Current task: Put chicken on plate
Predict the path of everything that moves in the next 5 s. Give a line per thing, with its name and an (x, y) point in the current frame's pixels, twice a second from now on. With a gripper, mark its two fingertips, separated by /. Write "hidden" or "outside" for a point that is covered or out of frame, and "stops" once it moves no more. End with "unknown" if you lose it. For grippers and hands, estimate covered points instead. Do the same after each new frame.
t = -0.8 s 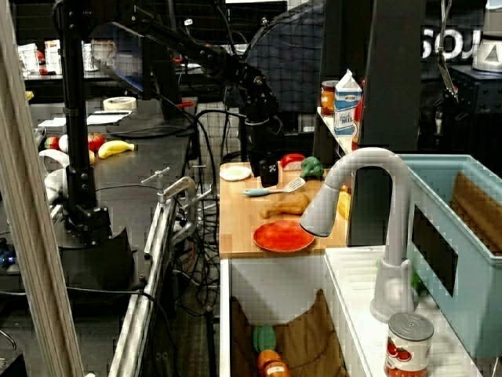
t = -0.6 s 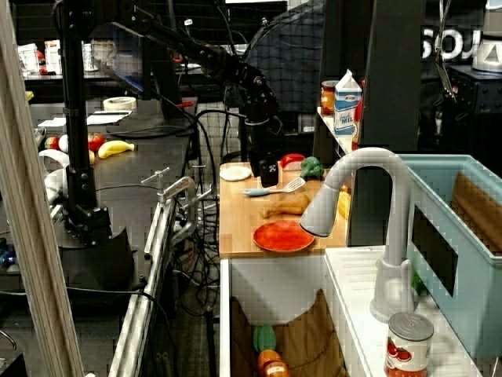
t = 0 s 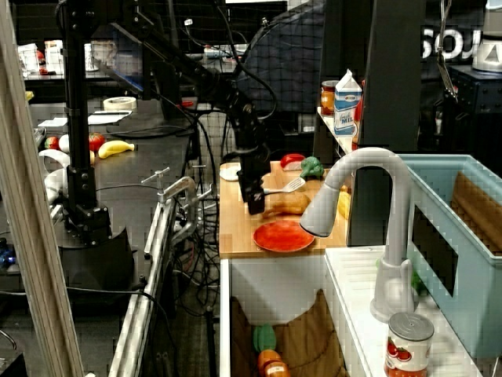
toy chicken drumstick: (288, 205) (289, 205) (295, 205) (300, 204) (306, 204) (300, 192) (293, 180) (280, 179) (263, 190) (256, 200) (258, 216)
black robot gripper: (257, 213)/(246, 200) (260, 216)/(250, 204) (272, 217)/(263, 205) (284, 218)/(275, 206) (296, 219)/(288, 207) (288, 207)/(281, 196) (279, 194)/(274, 186) (263, 192)/(259, 185) (244, 202)/(240, 195) (238, 212)/(233, 204) (236, 216)/(236, 205)

